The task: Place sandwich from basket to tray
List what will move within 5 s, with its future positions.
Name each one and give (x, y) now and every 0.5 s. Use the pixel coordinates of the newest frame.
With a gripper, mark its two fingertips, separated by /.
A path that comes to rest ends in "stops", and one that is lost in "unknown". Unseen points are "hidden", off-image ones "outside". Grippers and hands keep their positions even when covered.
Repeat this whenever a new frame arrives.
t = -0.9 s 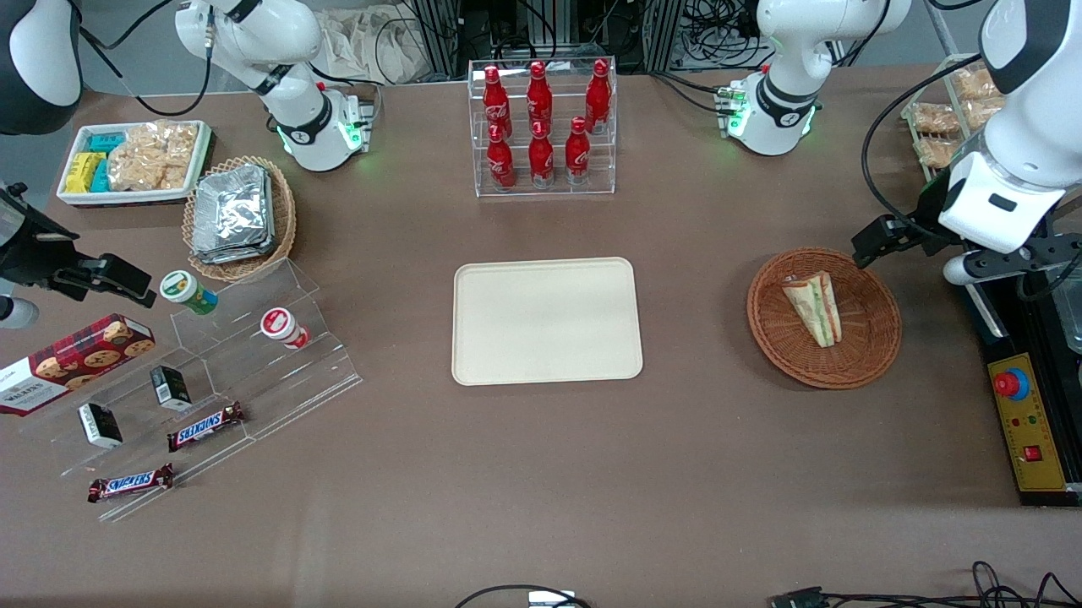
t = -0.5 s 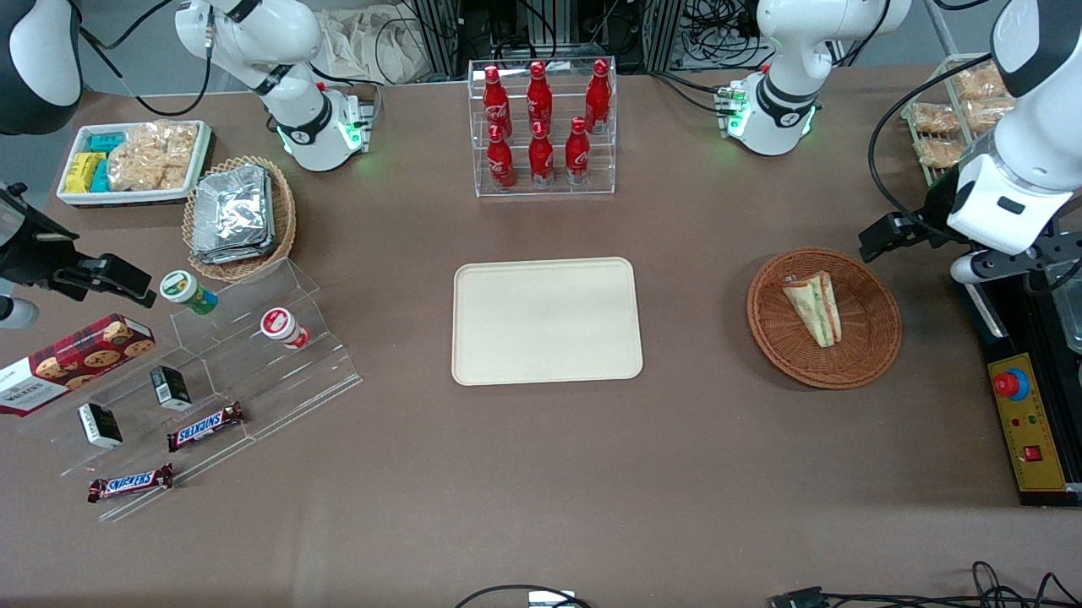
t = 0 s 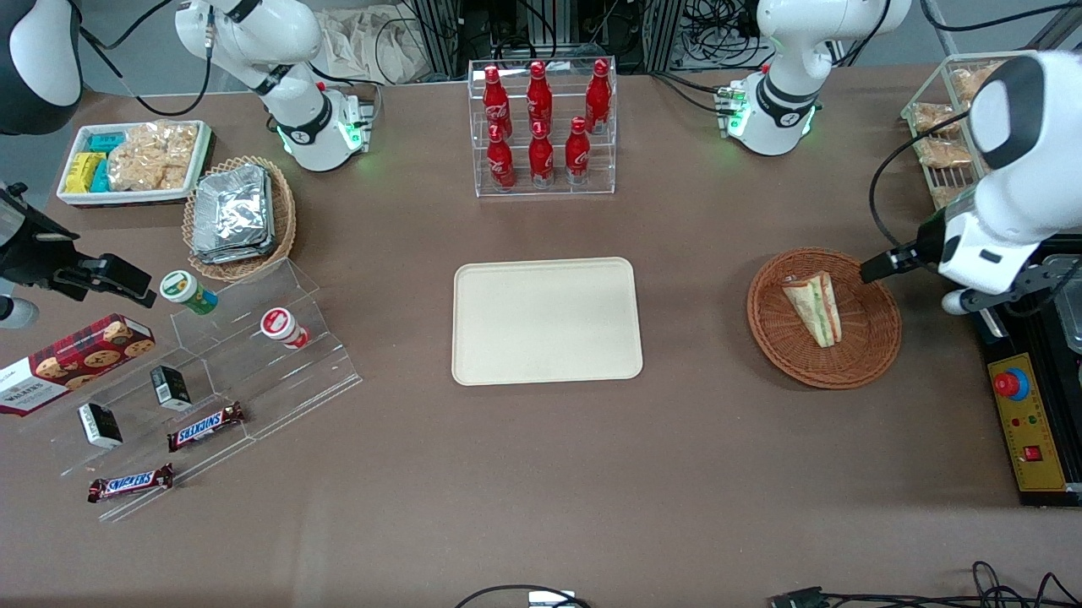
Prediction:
wrapped triangular sandwich: (815, 307) (815, 307) (815, 307) (815, 307) (815, 307) (814, 304) (808, 284) (802, 264) hidden hidden hidden
right gripper: (864, 279)/(867, 265) (837, 293)/(850, 281) (811, 308)/(833, 298) (806, 309)/(829, 301) (806, 307)/(828, 301) (805, 301)/(826, 296) (797, 277)/(820, 272) (788, 252)/(814, 249) (749, 256)/(775, 253) (685, 283)/(708, 281) (621, 309)/(642, 309)

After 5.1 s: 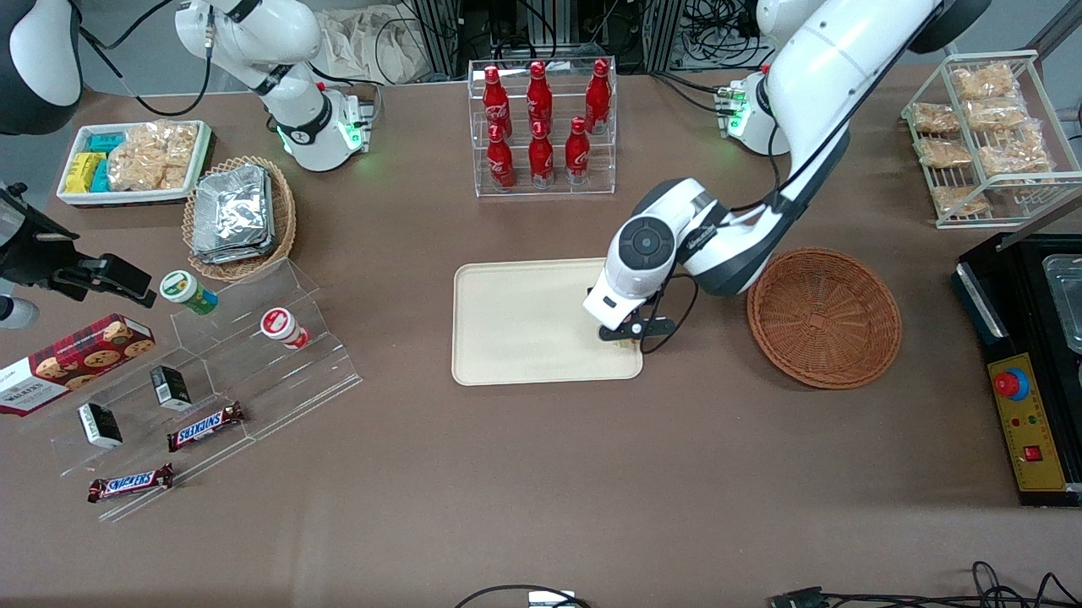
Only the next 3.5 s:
right gripper: (605, 316)/(626, 316) (607, 320)/(628, 320) (604, 321)/(632, 321) (599, 319)/(635, 321) (598, 314)/(637, 318) (697, 306)/(731, 311) (794, 291)/(813, 290) (877, 278)/(879, 264)

